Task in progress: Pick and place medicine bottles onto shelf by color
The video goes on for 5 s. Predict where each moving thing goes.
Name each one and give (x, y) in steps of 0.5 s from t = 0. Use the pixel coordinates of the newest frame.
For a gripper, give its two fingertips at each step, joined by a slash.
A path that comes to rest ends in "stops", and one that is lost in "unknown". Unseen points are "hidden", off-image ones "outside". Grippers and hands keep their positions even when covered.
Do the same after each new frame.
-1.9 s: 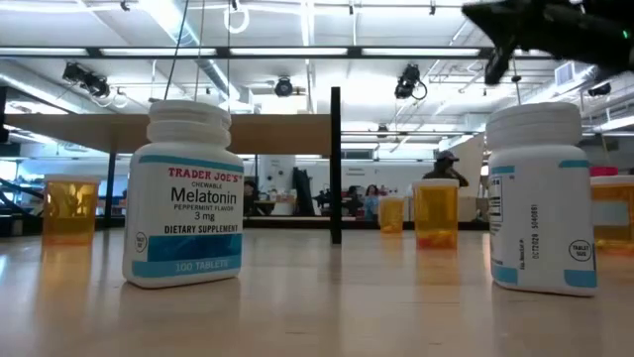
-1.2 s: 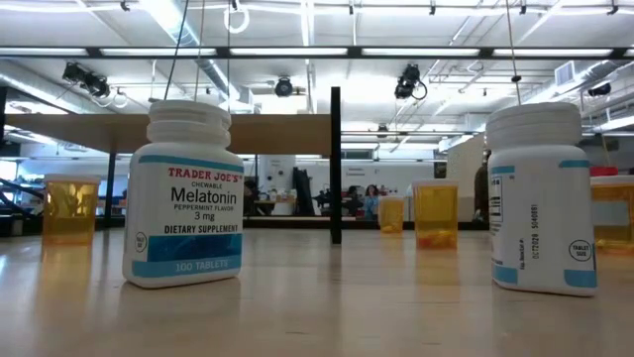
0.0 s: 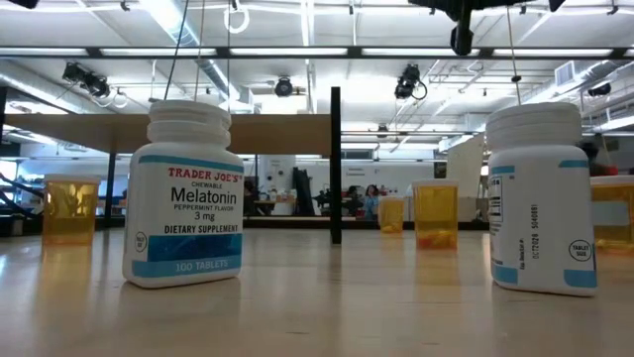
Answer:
robot's left gripper: outside (48, 29)/(70, 9) (12, 92)/(52, 91) (79, 135)/(113, 136) (78, 130)/(112, 140) (78, 145)/(130, 155) (59, 164)/(112, 186) (46, 160)/(101, 183) (44, 211)/(95, 228) (70, 182)/(117, 198) (78, 181)/(125, 195)
robot's right gripper: (408, 1)/(408, 2) (420, 30)/(420, 32) (421, 29)/(421, 31) (422, 27)/(423, 28) (424, 24)/(424, 26) (419, 21)/(424, 46) (423, 13)/(427, 46) stops

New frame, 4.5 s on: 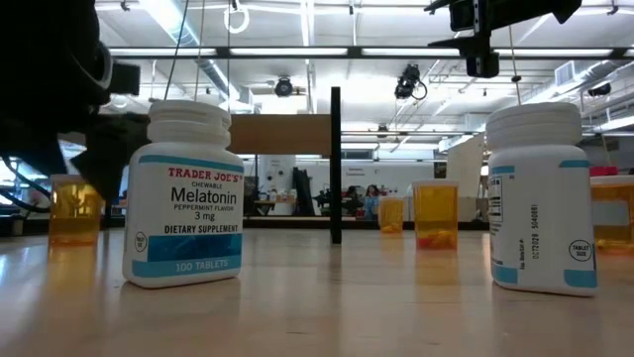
amber pill bottle: (75, 210) (82, 210) (87, 210) (93, 191) (116, 129) (175, 38) (237, 24) (185, 42) (139, 72) (127, 111) (129, 116)
robot's left gripper: (70, 182)/(117, 198) (78, 181)/(125, 195) (80, 184)/(124, 197) (81, 181)/(120, 192) (108, 105)/(144, 113) (177, 27)/(212, 16) (237, 29)/(261, 25) (203, 50)/(220, 52) (127, 65)/(148, 67) (124, 102)/(145, 105) (125, 106)/(147, 110)
robot's right gripper: (424, 10)/(428, 44) (424, 10)/(428, 44) (424, 10)/(427, 44) (424, 10)/(427, 44) (423, 12)/(426, 45) (425, 7)/(427, 41) outside/(437, 21) outside/(436, 21) (426, 7)/(427, 40) (422, 15)/(426, 47) (422, 15)/(426, 46)

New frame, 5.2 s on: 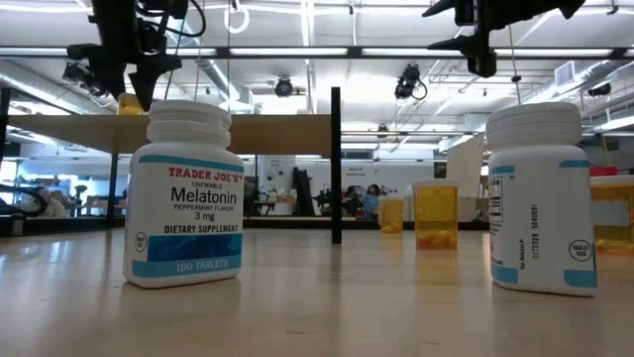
robot's left gripper: (126, 107)/(147, 111) (122, 108)/(144, 112) (124, 115)/(148, 120) (122, 99)/(153, 103) (127, 34)/(152, 11) outside outside outside outside outside outside
robot's right gripper: (422, 15)/(426, 46) (423, 15)/(426, 46) (424, 12)/(426, 44) (424, 12)/(426, 44) (425, 11)/(426, 43) (426, 9)/(426, 41) outside/(429, 33) outside/(429, 31) outside/(431, 34) (436, 3)/(433, 37) (438, 6)/(434, 40)

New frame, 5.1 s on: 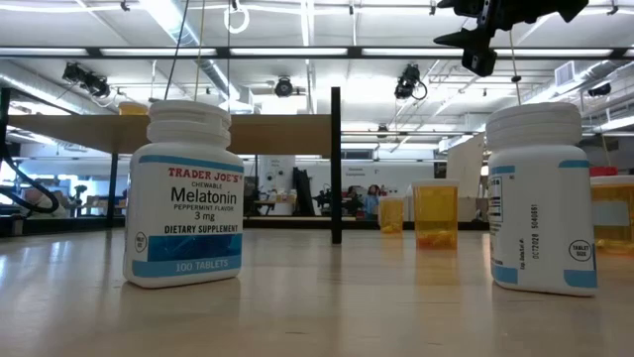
white supplement bottle: hidden hidden hidden hidden (67, 22) (138, 49) (140, 65) (142, 85) (121, 85) (119, 70) (169, 29)
robot's left gripper: outside outside outside outside (49, 9)/outside (120, 39)/(143, 29) (157, 7)/outside (125, 75)/(143, 67) (102, 70)/(119, 61) (105, 60)/(121, 48) (158, 17)/(172, 0)
robot's right gripper: (438, 6)/(434, 40) (439, 8)/(436, 42) (443, 15)/(441, 49) (442, 18)/(440, 51) (443, 19)/(441, 52) (447, 24)/(445, 57) (441, 37)/(442, 66) (437, 45)/(441, 73) (435, 49)/(441, 76) stops

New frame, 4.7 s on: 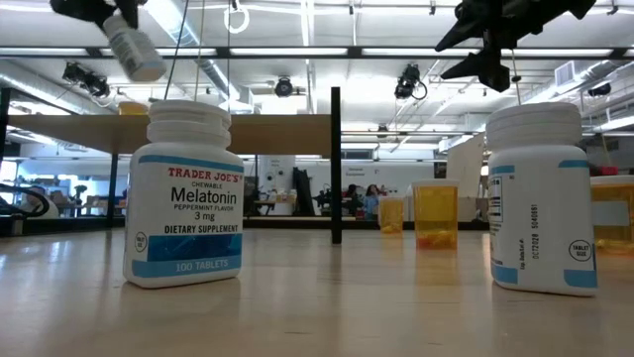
white supplement bottle: (135, 50) (191, 16) (142, 68) (110, 81) (95, 89) (90, 92) stops
robot's left gripper: (121, 41)/(136, 28) (177, 19)/(190, 2) (129, 63)/(135, 50) (96, 72)/(101, 61) (97, 77)/(105, 63) (118, 46)/(133, 29) (93, 31)/(97, 18) (86, 55)/(86, 55) (99, 70)/(99, 70) (105, 74)/(105, 74) (108, 76)/(109, 76)

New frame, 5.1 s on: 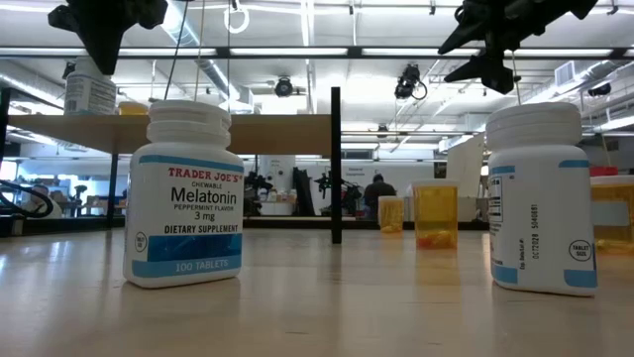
robot's left gripper: (109, 76)/(109, 76) (114, 78)/(114, 78) (118, 58)/(118, 58) outside outside outside outside outside outside (152, 36)/(143, 28) (123, 66)/(112, 61)
robot's right gripper: (438, 52)/(445, 79) (438, 52)/(445, 78) (438, 50)/(444, 77) outside/(418, 24) outside outside outside/(200, 47) (170, 71)/(184, 113) (169, 88)/(185, 117) (168, 90)/(187, 118) (160, 83)/(192, 120)

